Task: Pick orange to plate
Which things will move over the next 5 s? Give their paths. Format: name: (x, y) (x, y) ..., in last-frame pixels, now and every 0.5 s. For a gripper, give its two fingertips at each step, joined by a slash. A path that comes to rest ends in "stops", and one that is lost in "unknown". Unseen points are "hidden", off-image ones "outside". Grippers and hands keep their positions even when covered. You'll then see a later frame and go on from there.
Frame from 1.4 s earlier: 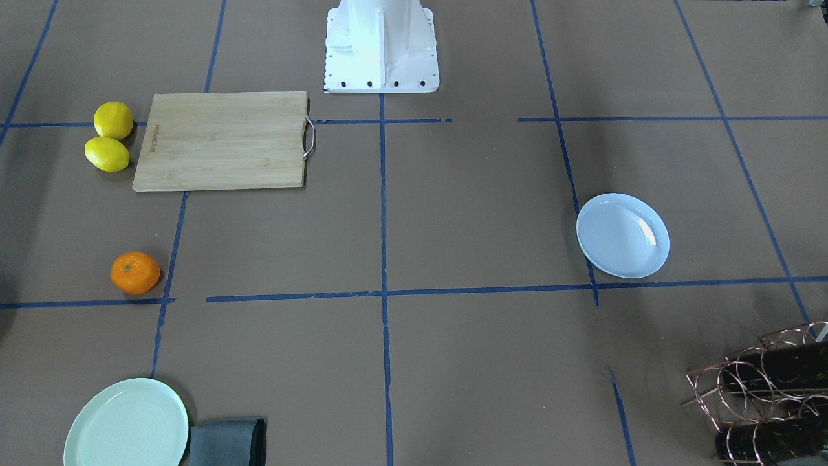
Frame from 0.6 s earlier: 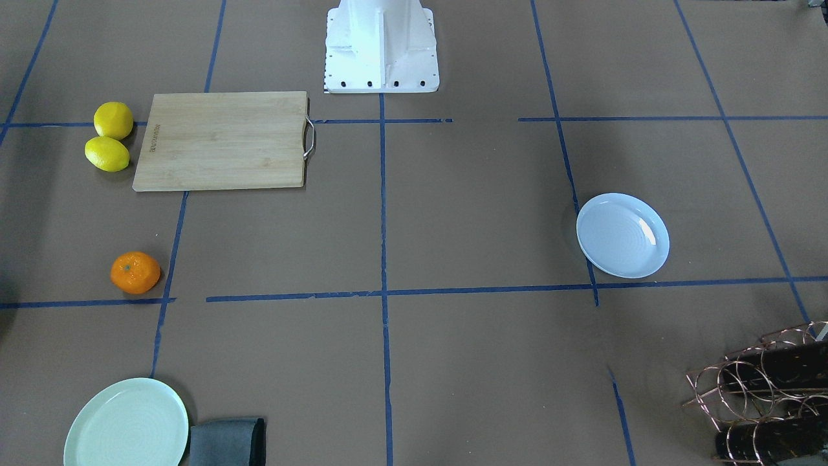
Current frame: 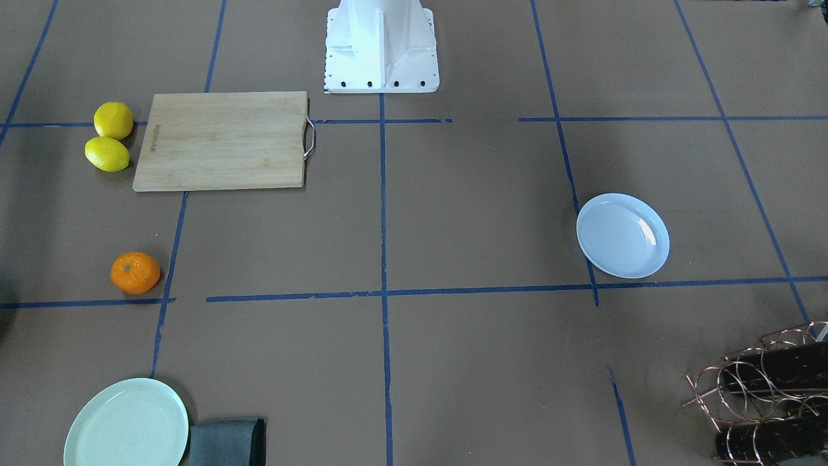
robot's left gripper: outside (783, 232)/(732, 214) (735, 246)/(688, 235) (701, 251)/(659, 245) (689, 250)/(653, 245) (677, 248)/(645, 243) (671, 247)/(639, 241) (664, 247)/(643, 243) (655, 238)/(654, 238) (677, 217)/(676, 217) (626, 238)/(625, 237)

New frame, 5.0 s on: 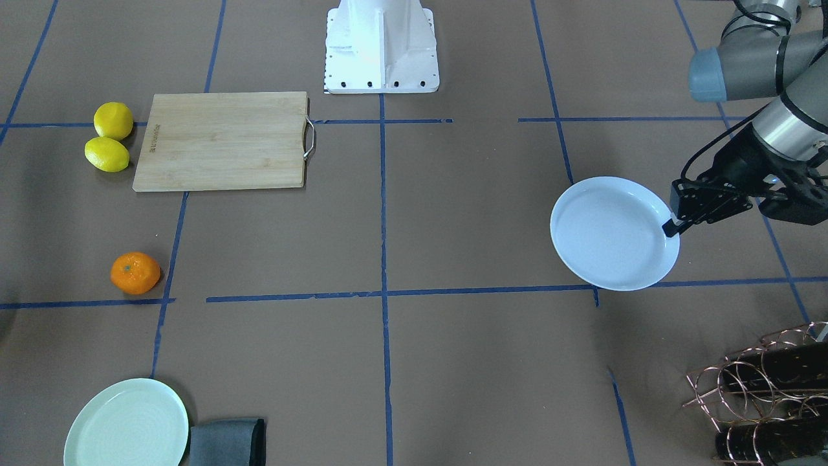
pale blue plate: (615, 233) (532, 240) (449, 248) (381, 254) (387, 259) stops
orange: (135, 273) (135, 273) (135, 273) (135, 273) (135, 273) (135, 273) (135, 273) (135, 273) (141, 273) (147, 273) (154, 273)
robot's left gripper: (637, 238)/(636, 238) (475, 224)/(473, 224) (420, 232)/(419, 233) (429, 244)/(428, 244) (466, 254)/(436, 254) (498, 265)/(450, 264) (499, 265)/(451, 264) (499, 264)/(450, 263) (500, 264)/(451, 262) (501, 265)/(453, 263) (530, 273)/(478, 267)
robot's right gripper: outside (29, 244)/outside (76, 257)/(18, 257) (84, 264)/(26, 264) (108, 269)/(52, 270) (150, 273)/(100, 271) (153, 277)/(103, 274) (157, 278)/(107, 275) (157, 279)/(108, 276) (159, 282)/(119, 280) (184, 276)/(144, 277)

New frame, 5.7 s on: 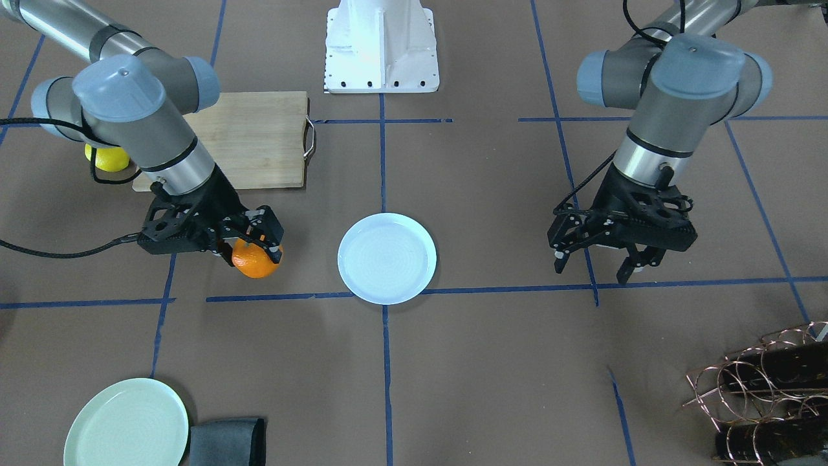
orange: (255, 258) (303, 260) (352, 262) (393, 266) (396, 276) stops
robot's left gripper: (630, 283)/(571, 271) (675, 291)/(612, 277) (686, 292)/(623, 278) (690, 292)/(630, 279) (705, 286)/(647, 274) (805, 278)/(740, 265) outside/(799, 242) outside outside outside outside
robot's right gripper: (291, 256)/(253, 260) (379, 256)/(340, 261) (408, 254)/(371, 258) (410, 261)/(363, 265) (373, 254)/(318, 253) (179, 231)/(108, 228) outside outside outside outside outside

